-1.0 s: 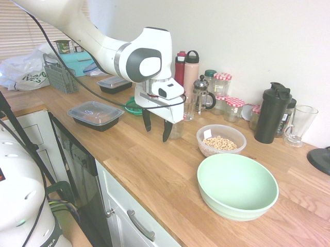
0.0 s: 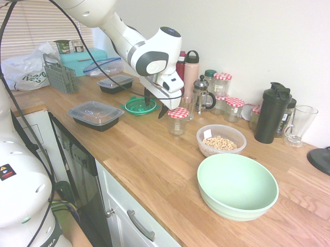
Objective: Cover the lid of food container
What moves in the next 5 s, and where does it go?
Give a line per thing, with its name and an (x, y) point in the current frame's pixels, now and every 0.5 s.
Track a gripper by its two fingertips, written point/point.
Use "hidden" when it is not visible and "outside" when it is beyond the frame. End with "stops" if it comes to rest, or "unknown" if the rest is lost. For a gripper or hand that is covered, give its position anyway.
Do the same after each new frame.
green plastic lid with white handle: (140, 106) (140, 106) (140, 106) (140, 106) (140, 106) (140, 106) (139, 106) (138, 105) (137, 98) (141, 85) (168, 81)
gripper: (121, 124)/(106, 113) (114, 119)/(100, 107) (112, 121)/(101, 109) (109, 125)/(100, 110) (107, 122)/(97, 107) (107, 121)/(98, 106) (108, 121)/(102, 110) (106, 120)/(102, 113) (104, 111)/(104, 111) (106, 88)/(106, 88) (130, 60)/(130, 60)

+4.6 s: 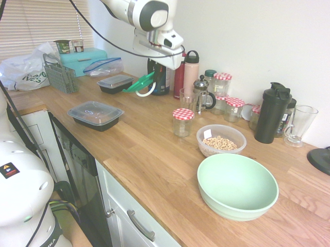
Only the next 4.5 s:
green plastic lid with white handle: (141, 84) (175, 81) (209, 77) (232, 81) (235, 109) (232, 123) (232, 126) (230, 124) (226, 122) (218, 124)
clear round container of cereal: (221, 142) (221, 142) (221, 142) (221, 142) (221, 142) (221, 142) (221, 142) (218, 141) (217, 140) (213, 140)
gripper: (110, 83)/(110, 83) (132, 54)/(132, 54) (160, 38)/(160, 39) (187, 63)/(187, 63) (193, 84)/(193, 85) (191, 100)/(191, 100) (192, 104)/(192, 104) (189, 102)/(189, 102) (186, 102)/(186, 102) (176, 106)/(175, 109)

